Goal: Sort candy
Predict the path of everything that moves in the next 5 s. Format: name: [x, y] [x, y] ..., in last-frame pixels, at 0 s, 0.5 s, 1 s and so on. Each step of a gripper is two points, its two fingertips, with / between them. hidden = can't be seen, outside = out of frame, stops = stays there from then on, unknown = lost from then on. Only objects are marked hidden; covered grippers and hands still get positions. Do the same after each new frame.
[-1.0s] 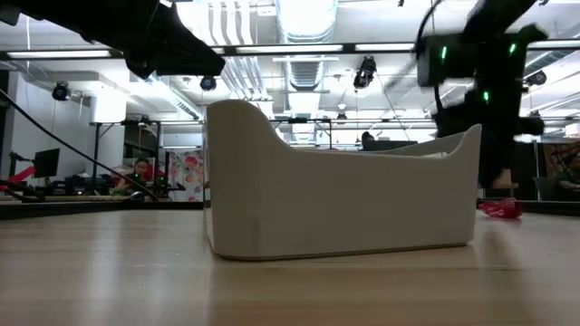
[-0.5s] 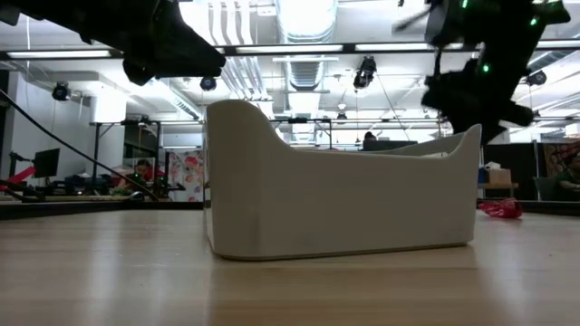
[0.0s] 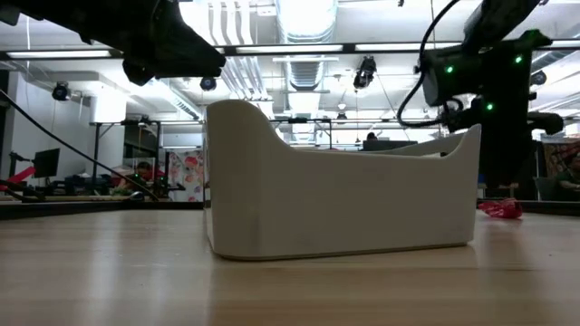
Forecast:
red wrapped candy: [499, 208] [500, 208] [496, 193] [442, 109] [374, 89] hidden hidden hidden hidden hidden hidden
robot's left gripper: [219, 70]/[223, 63] [218, 72]/[222, 65] [218, 73]/[222, 66] [190, 39]/[187, 34] [184, 59]/[181, 54] [187, 56]/[184, 49] [181, 55]/[177, 51] [162, 69]/[161, 64] [144, 89]/[145, 85] [141, 106]/[142, 104] [141, 111]/[143, 109]
robot's right gripper: [493, 187]/[503, 183] [490, 214]/[505, 205] [492, 213]/[493, 212] [429, 123]/[429, 123] [355, 88]/[355, 88] [334, 101]/[332, 106] [374, 89]/[364, 95] [393, 78]/[383, 83] [413, 70]/[404, 74] [428, 69]/[419, 72] [429, 77]/[425, 79]

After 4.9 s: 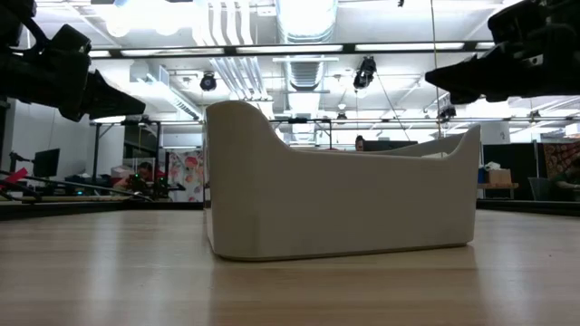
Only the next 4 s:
robot's right gripper: [430, 74]/[425, 76] [429, 81]/[424, 84] [436, 86]/[432, 88] [444, 98]/[441, 102] [459, 93]/[454, 96] stops

